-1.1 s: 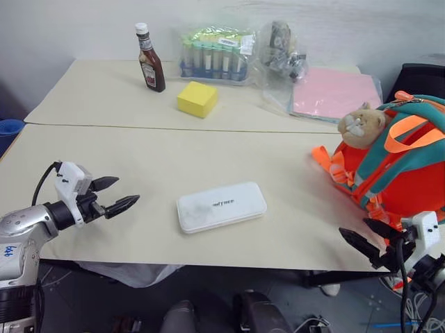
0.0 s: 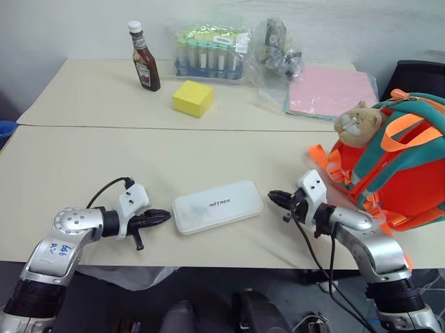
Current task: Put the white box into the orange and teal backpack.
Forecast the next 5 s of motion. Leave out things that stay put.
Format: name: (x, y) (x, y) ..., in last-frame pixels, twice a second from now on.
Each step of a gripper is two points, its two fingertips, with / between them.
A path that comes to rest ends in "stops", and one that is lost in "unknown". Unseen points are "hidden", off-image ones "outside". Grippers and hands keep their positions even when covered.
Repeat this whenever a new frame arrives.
white flat box: (221, 207) (221, 202) (219, 200) (221, 200) (222, 193) (224, 179) (224, 166) (215, 148) (201, 115) (218, 106) (232, 105)
orange and teal backpack: (403, 161) (403, 161) (403, 161) (403, 161) (403, 161) (403, 161) (404, 160) (399, 154) (359, 156) (336, 164) (339, 170)
tan plush keychain: (362, 128) (362, 128) (362, 128) (362, 128) (362, 128) (362, 128) (363, 126) (358, 117) (306, 129) (286, 152) (294, 163)
left gripper: (171, 216)/(169, 213) (177, 205)/(175, 200) (171, 200)/(167, 195) (186, 205)/(179, 206) (207, 195)/(200, 198) (204, 179)/(198, 183) (203, 168)/(196, 173) (195, 152)/(189, 158) (180, 124)/(175, 131) (192, 120)/(187, 123) (205, 121)/(199, 120)
right gripper: (267, 195)/(270, 191) (262, 198)/(265, 195) (263, 201)/(266, 199) (263, 203)/(265, 199) (266, 205)/(269, 201) (295, 209)/(300, 205) (345, 186)/(354, 185) (327, 161)/(333, 162) (310, 185)/(316, 183) (310, 211)/(316, 207) (326, 222)/(332, 218)

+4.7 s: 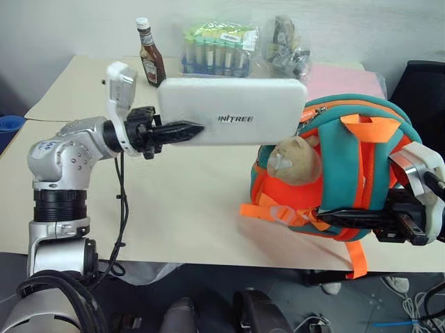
white flat box: (232, 112) (232, 101) (239, 135) (275, 147) (276, 151) (298, 159) hidden hidden hidden hidden hidden
orange and teal backpack: (336, 166) (341, 173) (342, 171) (361, 176) (358, 186) (355, 188) (343, 180) (334, 176) stops
tan plush keychain: (294, 161) (295, 164) (295, 164) (308, 165) (301, 181) (296, 178) (275, 173) (260, 162) (255, 156) (245, 173) (235, 190)
left gripper: (204, 127)/(199, 128) (205, 117)/(199, 115) (214, 148)/(211, 138) (253, 160)/(251, 147) (254, 157)/(252, 148) (276, 167)/(275, 157) (288, 177)/(288, 165) (273, 159)/(271, 132) (262, 146)/(256, 108) (247, 168)/(244, 141) (233, 189)/(231, 175)
right gripper: (316, 216)/(322, 212) (333, 226)/(338, 222) (328, 220)/(334, 217) (315, 216)/(321, 212) (306, 230)/(312, 227) (304, 232)/(309, 229) (299, 224)/(305, 221) (295, 221)/(301, 218) stops

